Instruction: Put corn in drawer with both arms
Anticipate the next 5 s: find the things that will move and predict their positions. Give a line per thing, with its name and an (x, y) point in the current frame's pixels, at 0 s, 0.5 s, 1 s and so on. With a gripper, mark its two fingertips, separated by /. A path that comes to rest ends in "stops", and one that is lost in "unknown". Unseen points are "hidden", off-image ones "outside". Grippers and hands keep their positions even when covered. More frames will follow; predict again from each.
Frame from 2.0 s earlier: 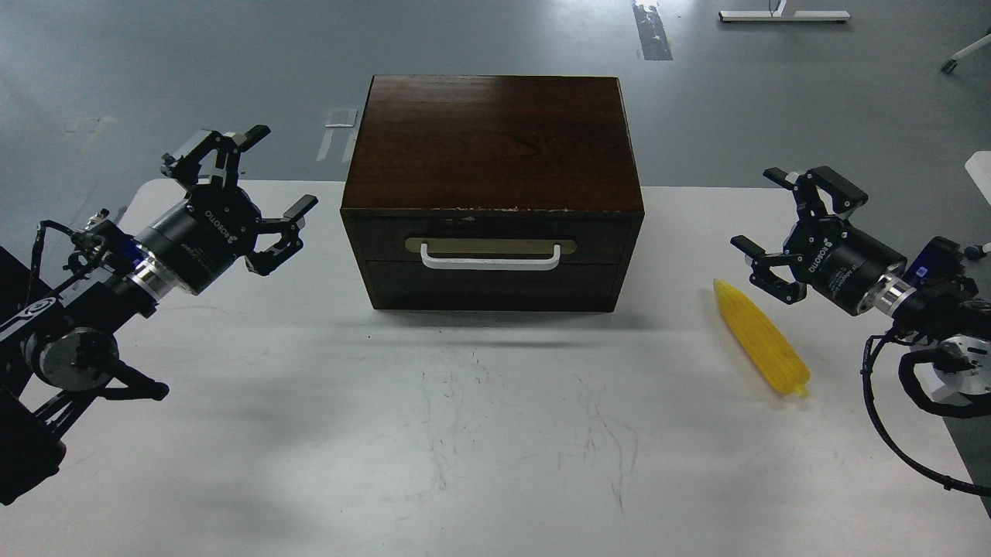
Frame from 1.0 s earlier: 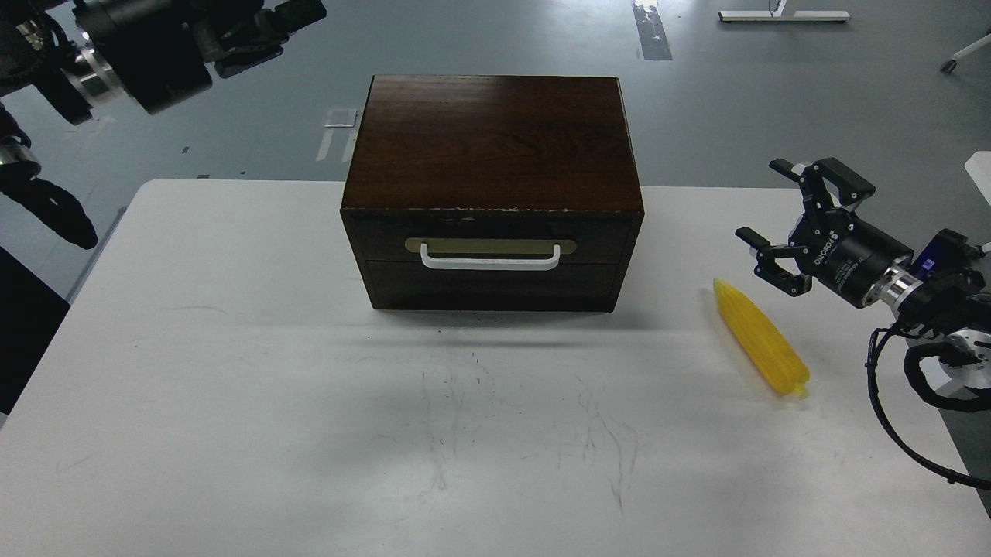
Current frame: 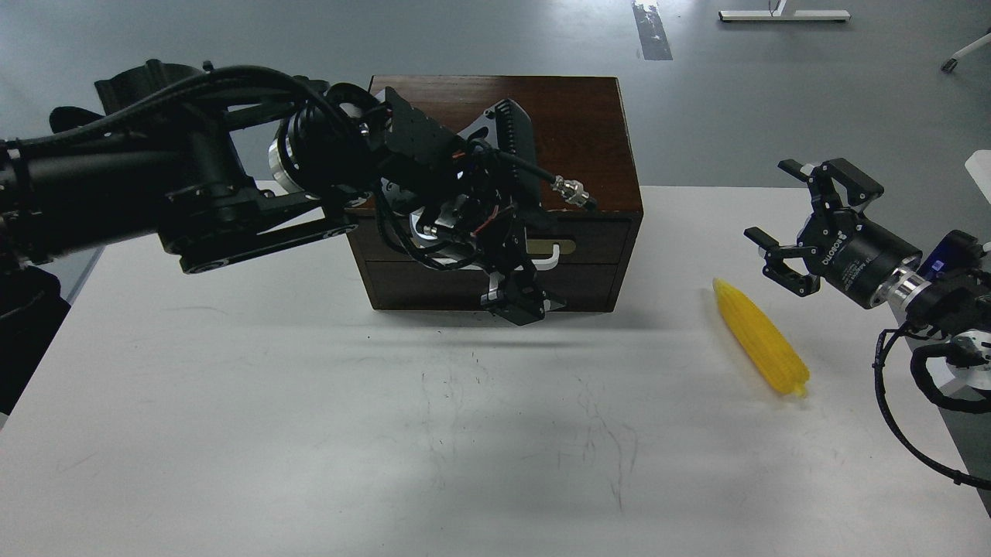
wooden drawer with white handle: (491, 229) (491, 229) (491, 229) (491, 230) (492, 241) (492, 265) (492, 284) stops
robot's left gripper: (554, 301)/(546, 227) (521, 311)/(514, 241) (502, 313)/(494, 245) (491, 320)/(483, 255) (494, 352)/(492, 284) (515, 401)/(523, 327) (513, 424)/(525, 346) (541, 390)/(551, 309) (594, 218)/(555, 209) (329, 42)/(363, 121) (234, 89)/(285, 154)
robot's right gripper: (787, 165)/(753, 227) (788, 163)/(754, 226) (789, 163)/(754, 226) (790, 163)/(755, 225) (791, 162)/(756, 224) (793, 161)/(758, 224) (792, 162)/(757, 224) (792, 162)/(757, 224) (809, 164)/(774, 227) (817, 180)/(785, 242) (794, 223)/(808, 269)

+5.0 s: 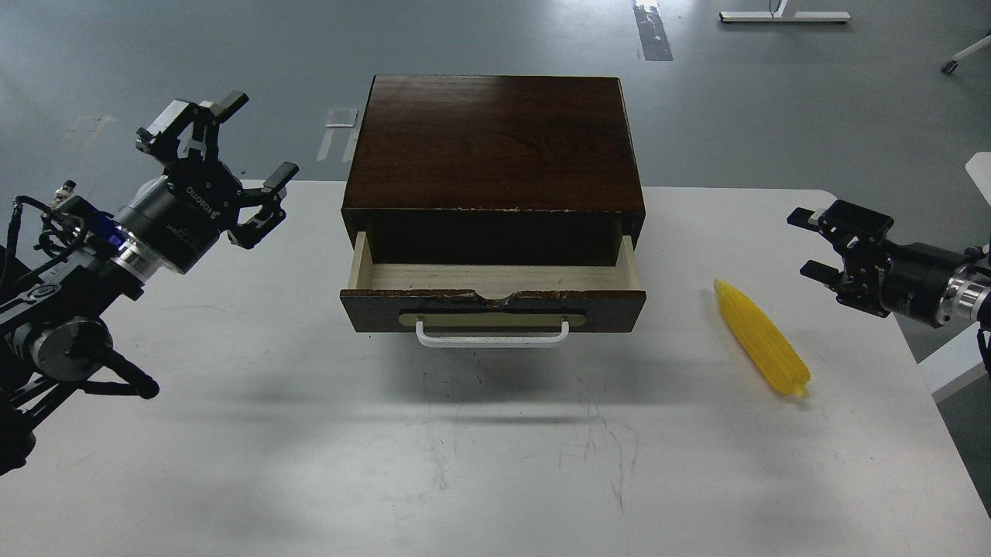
yellow corn cob: (762, 337) (762, 337) (762, 337) (760, 328) (731, 125) (493, 148) (460, 229) (485, 255) (494, 269) stops
robot's left gripper: (235, 89)/(285, 153) (247, 93)/(297, 157) (248, 89)/(300, 153) (249, 88)/(300, 153) (250, 86)/(302, 152) (245, 71)/(298, 139) (238, 69)/(292, 137) (238, 67)/(292, 135) (239, 68)/(293, 136) (240, 69)/(294, 137) (246, 72)/(300, 140)
robot's right gripper: (795, 219)/(807, 267) (772, 311)/(818, 315) (748, 336)/(788, 332) (756, 339)/(764, 338) (724, 129)/(733, 126) (502, 153)/(509, 143) (477, 246)/(480, 230) (502, 277)/(509, 241) (501, 282)/(510, 236) (455, 138)/(492, 82) (673, 19)/(692, 63)

